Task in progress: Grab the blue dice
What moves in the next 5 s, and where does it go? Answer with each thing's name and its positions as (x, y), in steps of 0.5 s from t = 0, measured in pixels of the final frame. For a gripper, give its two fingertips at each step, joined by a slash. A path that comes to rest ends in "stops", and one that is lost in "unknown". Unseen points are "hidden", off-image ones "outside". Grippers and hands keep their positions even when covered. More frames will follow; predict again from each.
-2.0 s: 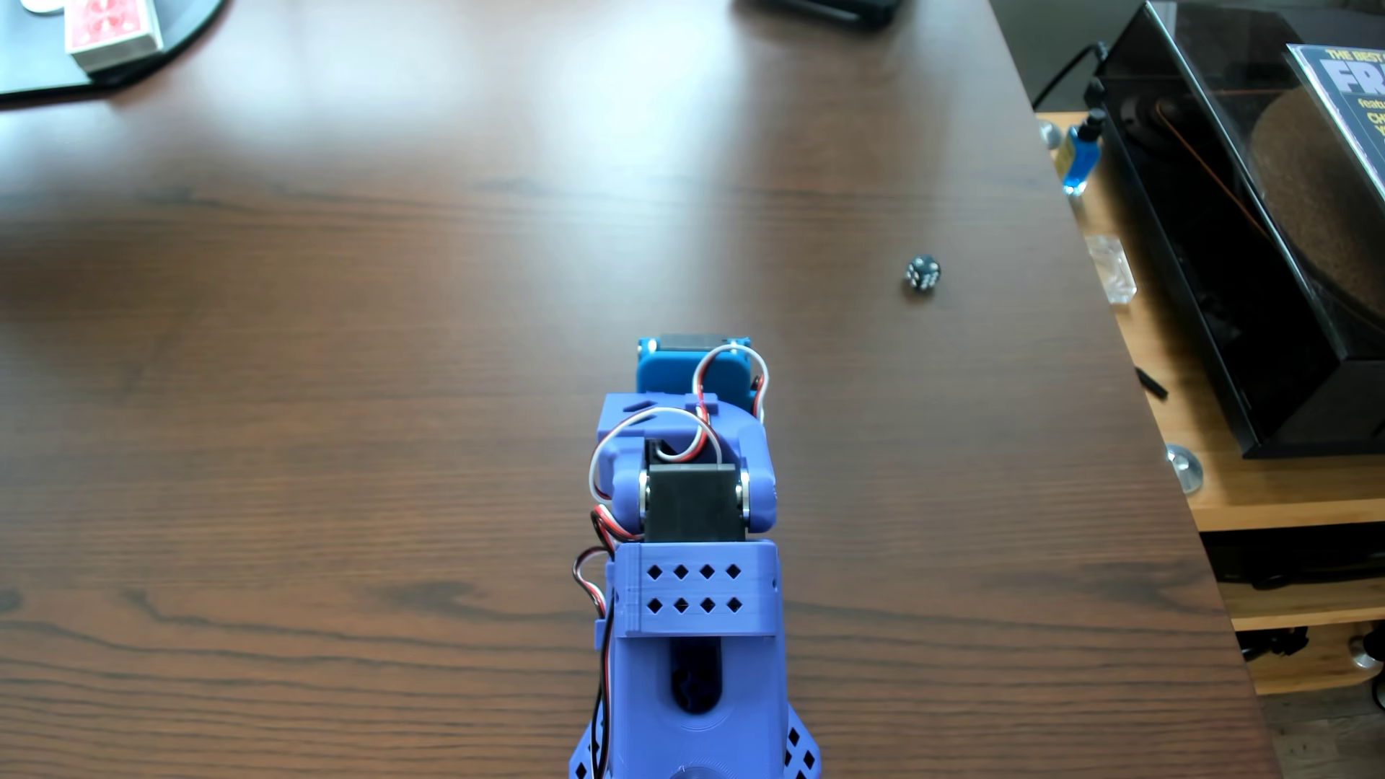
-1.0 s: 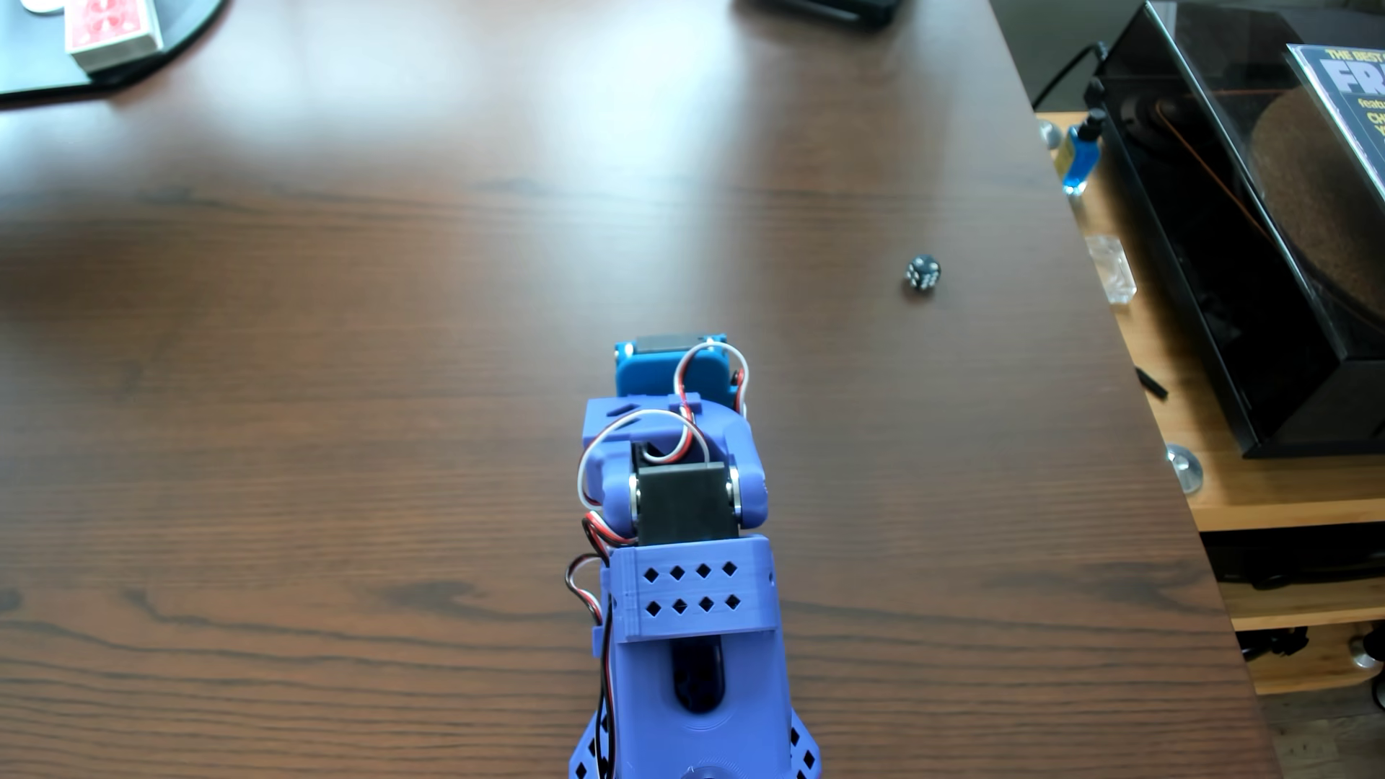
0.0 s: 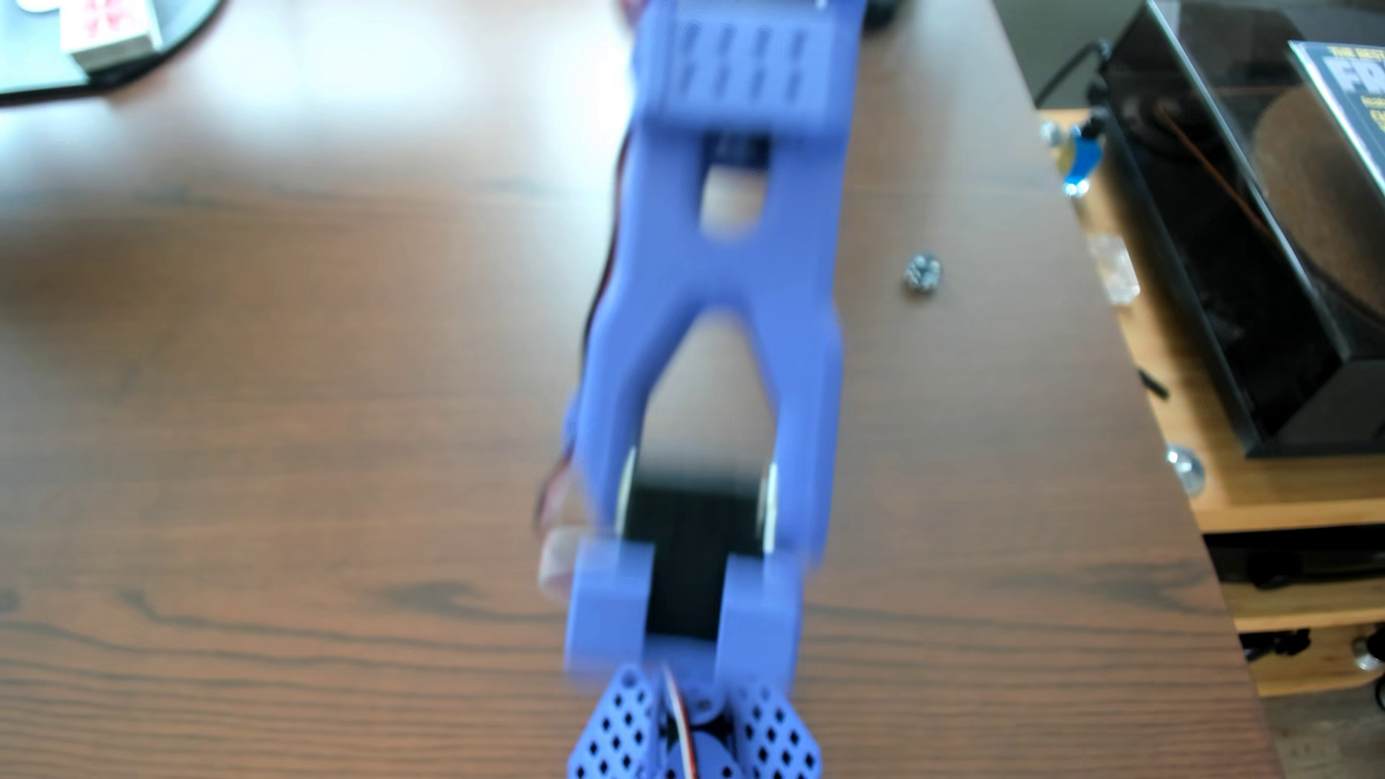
blue robot gripper: (779, 78)/(777, 108) (840, 163)/(832, 200) (896, 232)/(882, 274) (932, 235)/(909, 281) (947, 229)/(918, 281) (948, 221)/(915, 277) (948, 221)/(915, 277) (945, 233)/(913, 287) (930, 248)/(899, 300) (908, 245)/(882, 296) (914, 252)/(888, 302)

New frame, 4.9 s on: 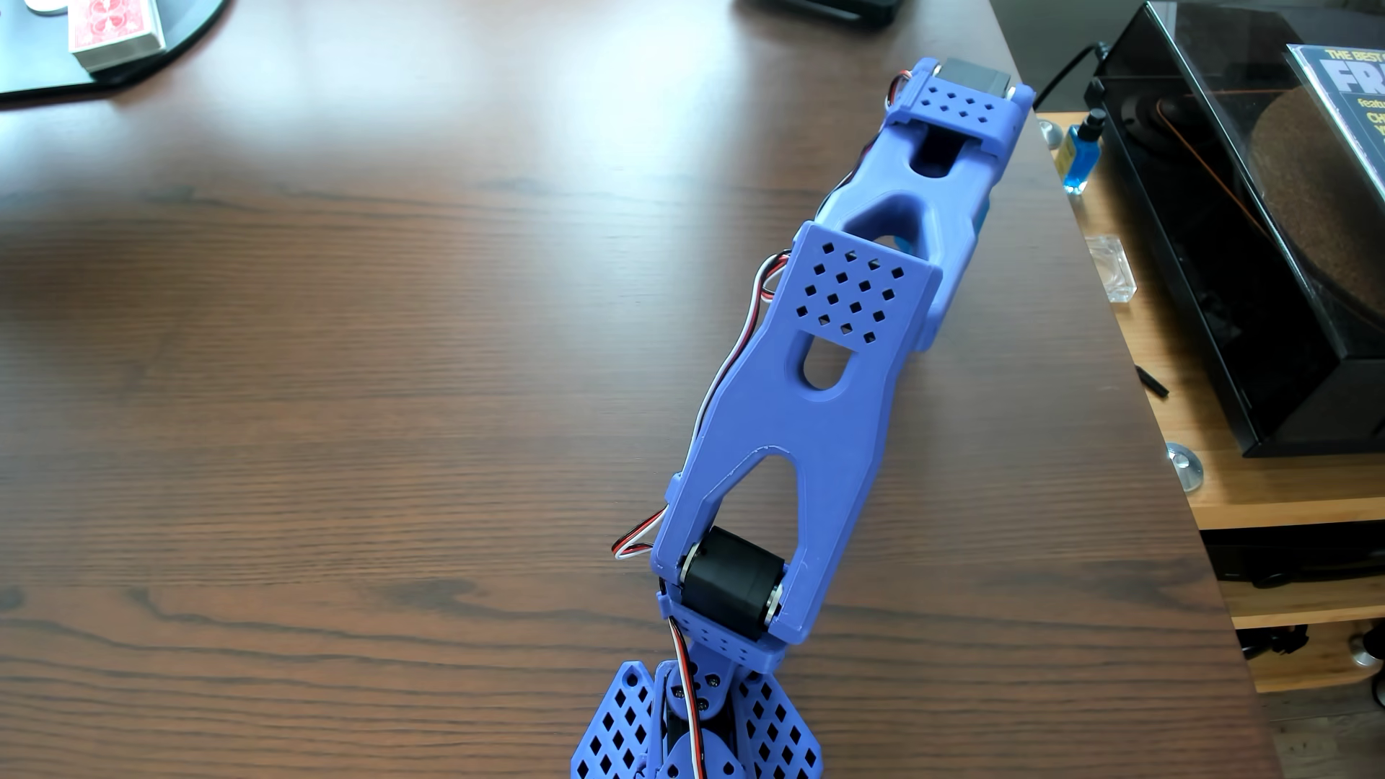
blue robot gripper: (913, 253)/(887, 303) (918, 247)/(892, 296) (930, 259)/(915, 291) (903, 208)/(892, 236) (867, 140)/(857, 168) (830, 72)/(823, 100) outside (747, 167)/(744, 197) (760, 156)/(755, 190) (734, 170)/(734, 219) (709, 184)/(713, 248)

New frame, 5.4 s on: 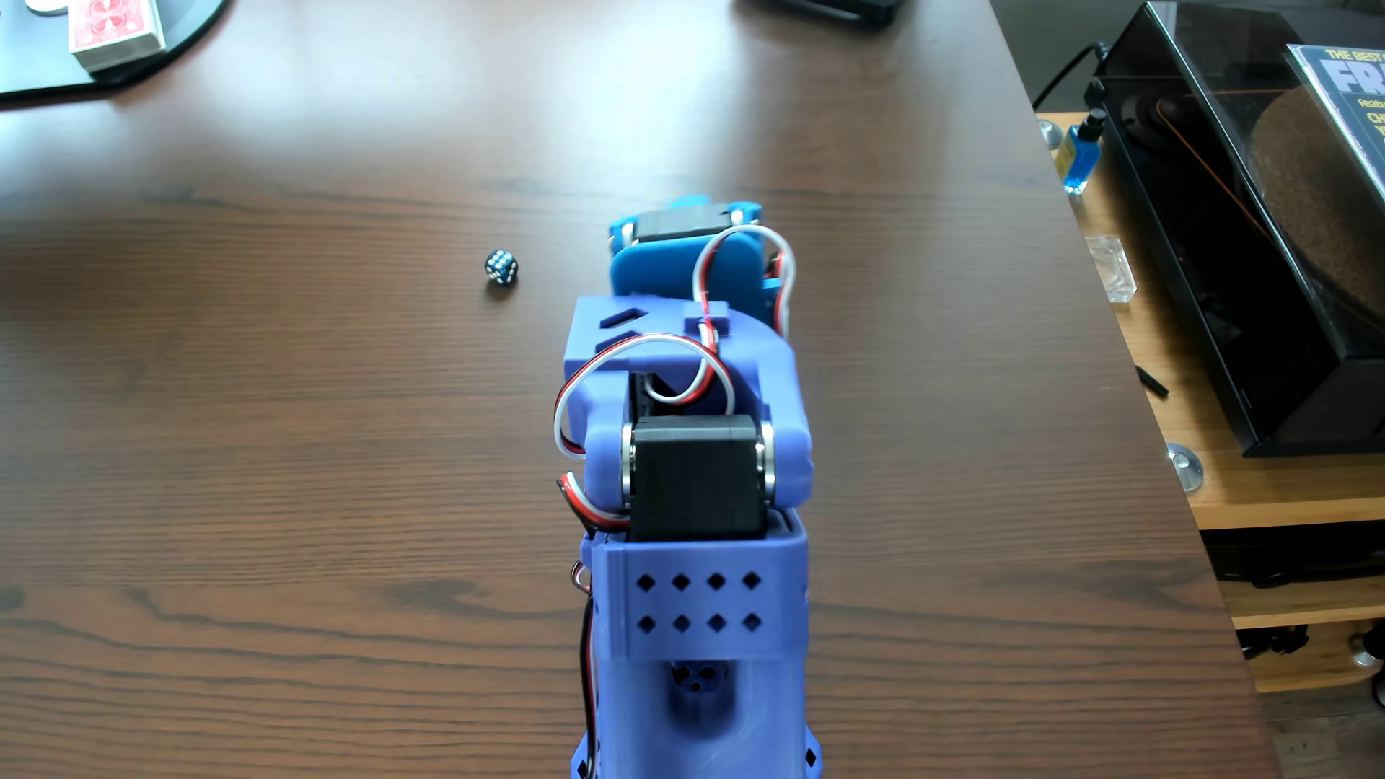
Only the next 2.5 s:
blue robot gripper: (688, 195)/(697, 270) (699, 322)/(702, 368) (706, 416)/(706, 440) (706, 444)/(706, 461) stops

